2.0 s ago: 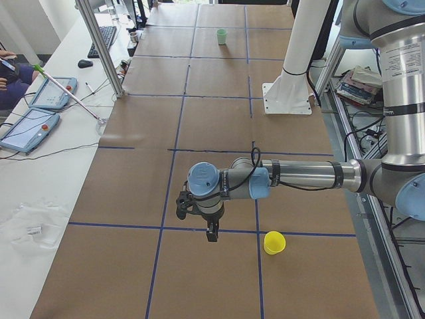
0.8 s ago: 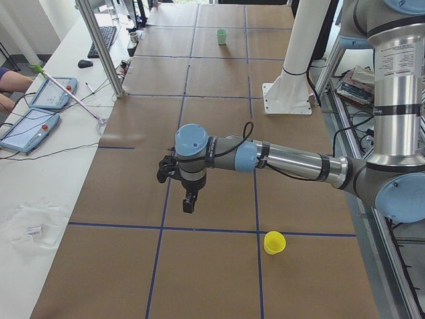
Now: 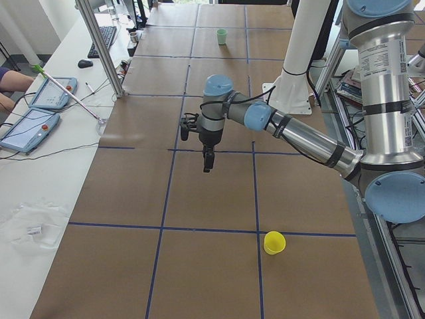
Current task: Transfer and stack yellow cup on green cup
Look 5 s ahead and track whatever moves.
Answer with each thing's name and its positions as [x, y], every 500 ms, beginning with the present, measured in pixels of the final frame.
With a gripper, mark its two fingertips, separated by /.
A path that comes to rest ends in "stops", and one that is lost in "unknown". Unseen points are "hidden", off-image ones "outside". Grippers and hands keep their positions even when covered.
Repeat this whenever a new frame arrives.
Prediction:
robot's left gripper: [207, 172]/[206, 155] [223, 176]/[215, 164] [237, 188]/[221, 179] [255, 194]/[233, 189] [260, 200]/[238, 195] [269, 212]/[247, 207] [278, 228]/[256, 224] [282, 239]/[261, 234] [283, 246]/[261, 241] [283, 253]/[261, 248] [280, 261]/[263, 256]

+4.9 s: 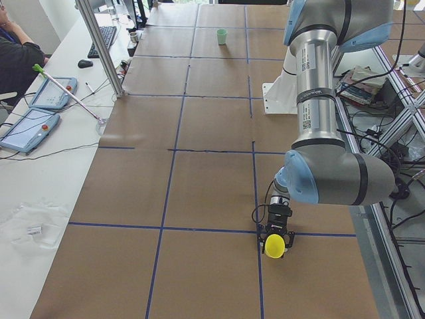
yellow cup: [274, 246] [275, 252] [260, 254] [237, 253] [208, 244] [169, 218] [162, 165] [156, 112] [156, 72] [171, 66] [176, 60]
robot's left gripper: [280, 258]/[263, 254] [281, 265]/[264, 261] [274, 272]/[256, 266] [247, 270]/[230, 263] [216, 262]/[200, 253] [173, 234]/[163, 222] [147, 181]/[145, 167] [135, 121]/[138, 108] [154, 81]/[159, 71] [166, 76]/[170, 68] [172, 67]/[174, 60]
robot's right gripper: [225, 6]/[222, 1] [225, 6]/[222, 1] [225, 6]/[223, 1] [225, 6]/[223, 1] [225, 6]/[223, 1] [225, 6]/[223, 1] [224, 6]/[222, 2] [222, 6]/[220, 2] [213, 6]/[211, 2] [201, 11]/[201, 7] [196, 19]/[196, 14]

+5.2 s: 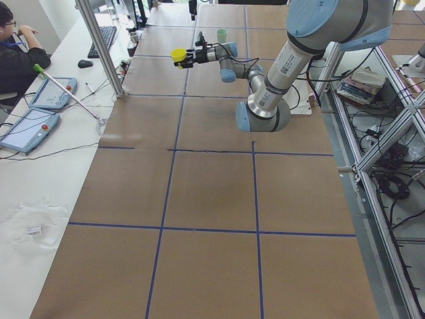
yellow cup: [179, 57] [180, 58] [181, 59] [182, 61] [183, 62] [183, 62] [183, 62] [182, 62] [182, 61] [176, 51] [164, 29]
robot's left gripper: [174, 65]/[176, 58] [177, 65]/[178, 59] [177, 66]/[178, 60] [178, 68]/[179, 61] [178, 68]/[179, 62] [178, 68]/[179, 62] [178, 69]/[179, 62] [178, 69]/[180, 62] [178, 69]/[180, 62] [179, 73]/[181, 64] [179, 76]/[181, 68]
robot's right gripper: [194, 23]/[196, 18] [188, 34]/[190, 28] [177, 43]/[181, 36] [172, 49]/[176, 41] [177, 54]/[178, 45] [183, 60]/[183, 51] [183, 60]/[183, 53] [183, 59]/[183, 54] [183, 57]/[183, 57] [179, 51]/[179, 50] [165, 24]/[165, 24]

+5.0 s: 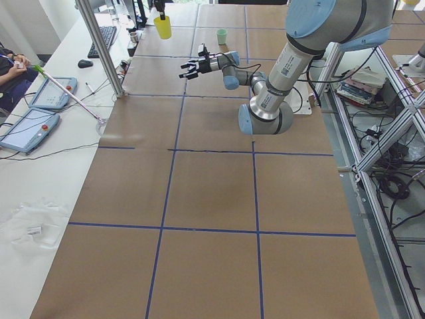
yellow cup: [163, 27] [167, 24] [180, 21] [198, 18] [213, 15] [216, 18] [219, 21] [219, 23] [221, 31] stops
robot's left gripper: [179, 77]/[181, 68] [179, 79]/[181, 72] [174, 74]/[179, 66] [171, 87]/[176, 77] [172, 100]/[176, 89] [177, 105]/[180, 94] [177, 105]/[180, 93] [177, 102]/[181, 90] [178, 101]/[181, 89] [178, 101]/[181, 89] [179, 111]/[184, 99]
robot's right gripper: [165, 23]/[165, 23] [165, 17]/[165, 17] [182, 19]/[182, 19] [200, 15]/[200, 15] [212, 13]/[212, 13] [218, 16]/[218, 15] [218, 19]/[218, 19] [218, 21]/[218, 21] [219, 23]/[219, 22] [220, 24]/[218, 20] [219, 14]/[217, 9]

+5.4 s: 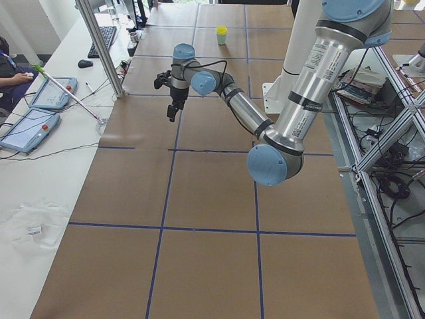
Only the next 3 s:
robot's left gripper: [173, 122]/[181, 111] [174, 169]/[182, 152] [194, 213]/[200, 191] [211, 228]/[214, 205] [211, 230]/[214, 207] stops

